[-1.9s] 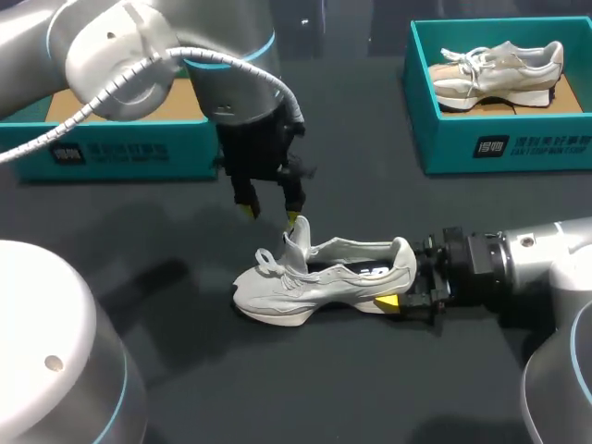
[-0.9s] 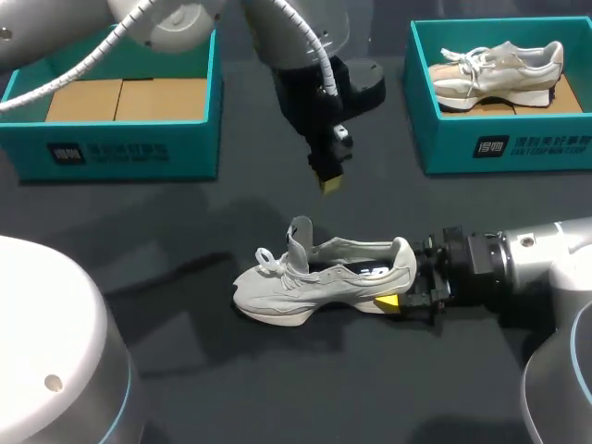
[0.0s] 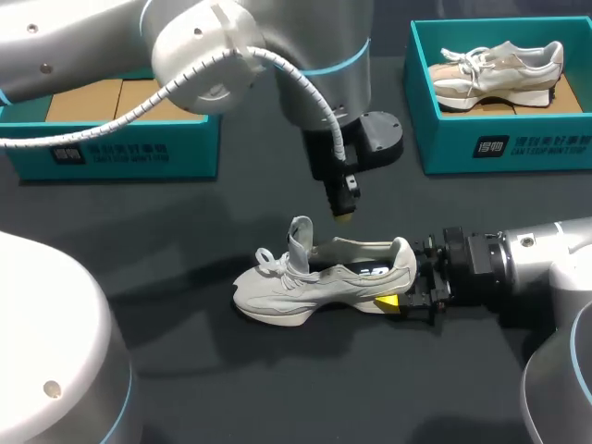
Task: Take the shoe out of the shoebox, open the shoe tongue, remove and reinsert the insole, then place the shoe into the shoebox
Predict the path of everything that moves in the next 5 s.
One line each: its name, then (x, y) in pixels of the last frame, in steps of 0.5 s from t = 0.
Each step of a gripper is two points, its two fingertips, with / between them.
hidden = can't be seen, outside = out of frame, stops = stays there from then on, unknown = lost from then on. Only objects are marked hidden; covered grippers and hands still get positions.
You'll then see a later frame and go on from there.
blue and black insole: (325, 282) (325, 282) (325, 282) (325, 282) (325, 282) (325, 283) (326, 285) (325, 283) (325, 278) (329, 271) (334, 264)
robot's left gripper: (343, 220)/(343, 220) (352, 250)/(353, 250) (353, 258)/(353, 258) (361, 269)/(361, 270) (348, 283)/(349, 284) (343, 287)/(344, 298) (349, 281)/(351, 299) (349, 283)/(350, 285) (339, 271)/(339, 272) (333, 264)/(333, 265) (352, 246)/(352, 247)

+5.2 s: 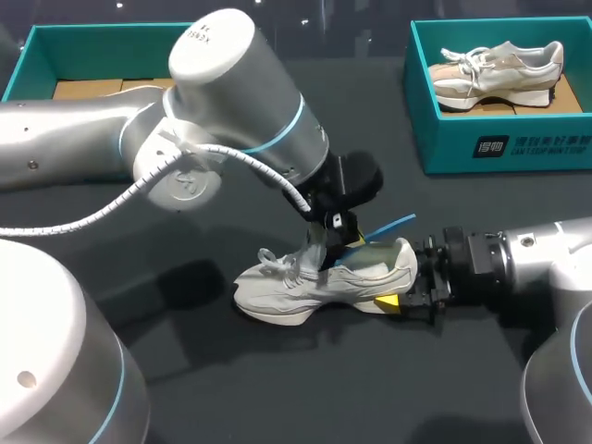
blue and black insole: (336, 261) (338, 262) (341, 263) (343, 261) (344, 258) (345, 254) (348, 253) (351, 252) (358, 239) (370, 216) (375, 193)
robot's left gripper: (359, 244)/(359, 245) (369, 236)/(372, 249) (366, 238)/(372, 261) (368, 247)/(373, 269) (371, 245)/(376, 262) (380, 239)/(381, 241) (379, 235)/(385, 250) (380, 241)/(383, 248) (396, 237)/(397, 240) (412, 215)/(413, 217) (410, 196)/(411, 198)

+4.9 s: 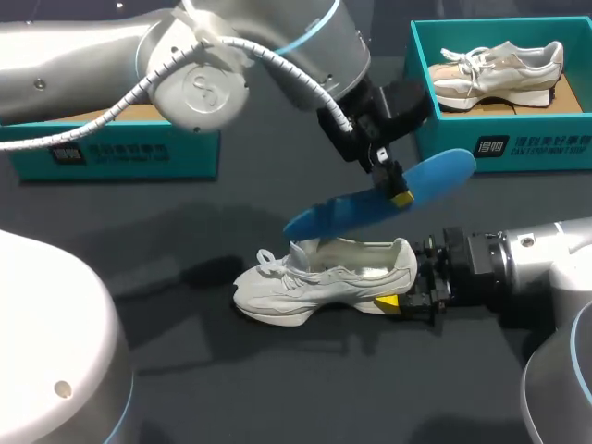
blue and black insole: (379, 198) (359, 175) (341, 156) (329, 155) (305, 175) (296, 180) (288, 186) stops
robot's left gripper: (406, 200)/(407, 202) (404, 161)/(404, 163) (370, 154)/(370, 156) (355, 135)/(356, 136) (329, 161)/(330, 162) (316, 166)/(316, 167) (298, 163)/(299, 164) (303, 173)/(303, 174) stops
robot's right gripper: (376, 303)/(373, 265) (376, 303)/(373, 265) (376, 303)/(373, 265) (376, 303)/(373, 265) (376, 303)/(373, 265) (376, 303)/(373, 265) (376, 303)/(373, 265) (376, 303)/(373, 265) (377, 304)/(375, 265) (403, 308)/(401, 265) (424, 295)/(419, 252)

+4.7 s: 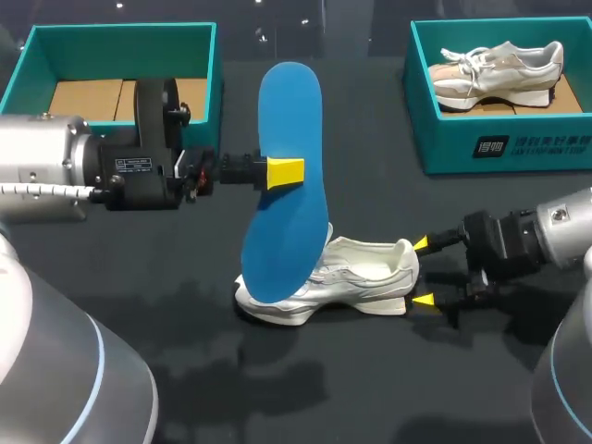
white sneaker: (327, 284) (327, 284) (327, 284) (327, 284) (327, 284) (327, 284) (327, 284) (327, 284) (327, 284) (325, 282) (319, 272)
robot's right gripper: (414, 305)/(411, 261) (427, 290)/(421, 248) (421, 282)/(415, 238) (410, 271)/(404, 226) (399, 262)/(393, 218) (382, 251)/(375, 207) (361, 255)/(354, 213) (353, 269)/(346, 228) (350, 267)/(345, 238) (345, 260)/(345, 258) (342, 256)/(342, 254)

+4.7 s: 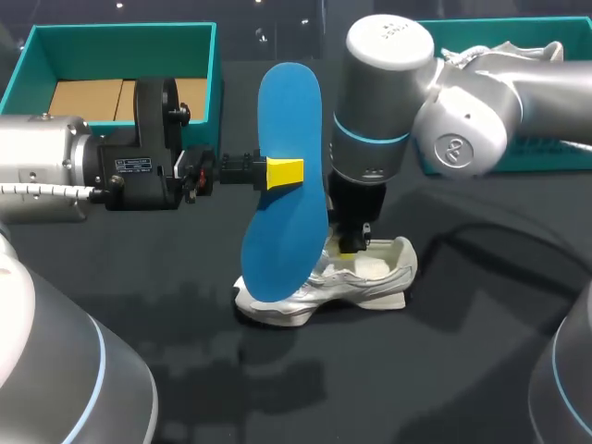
white sneaker: (325, 281) (316, 262) (317, 251) (322, 253) (329, 251) (337, 248) (338, 253) (337, 263) (336, 268) stops
robot's right gripper: (343, 260)/(343, 259) (342, 249)/(342, 247) (345, 242)/(346, 240) (344, 243)/(345, 242) (351, 252)/(353, 251) (356, 257)/(358, 257) (359, 265)/(361, 265) (352, 272)/(354, 272) (351, 277)/(353, 277) (336, 268)/(367, 266) (344, 249)/(391, 245)

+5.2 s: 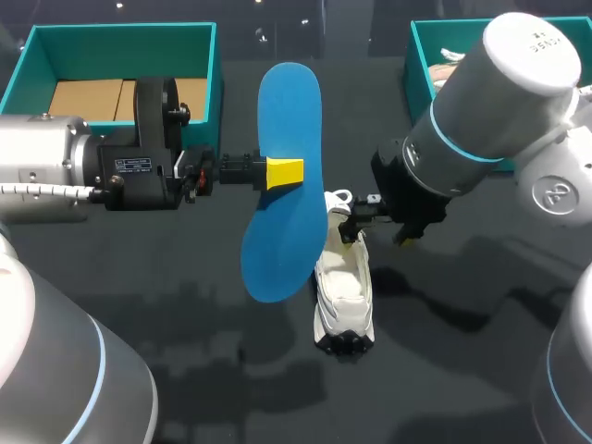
blue and black insole: (287, 187) (276, 125) (272, 103) (278, 117) (291, 119) (303, 120) (309, 134) (319, 140) (329, 147) (339, 150) (344, 152)
robot's left gripper: (302, 169)/(302, 171) (291, 121)/(291, 124) (284, 109)/(284, 113) (289, 124)/(289, 128) (300, 149)/(300, 152) (308, 146)/(308, 148) (321, 159)/(321, 161) (338, 165)/(337, 167) (346, 167)/(346, 169) (357, 170)/(357, 173) (361, 173)/(361, 175)
robot's right gripper: (342, 246)/(389, 243) (351, 195)/(394, 207) (363, 169)/(398, 187) (362, 152)/(398, 173) (386, 114)/(408, 144) (391, 111)/(407, 142) (389, 101)/(400, 131) (366, 110)/(371, 148) (354, 123)/(358, 150) (348, 137)/(350, 156) (343, 149)/(344, 158)

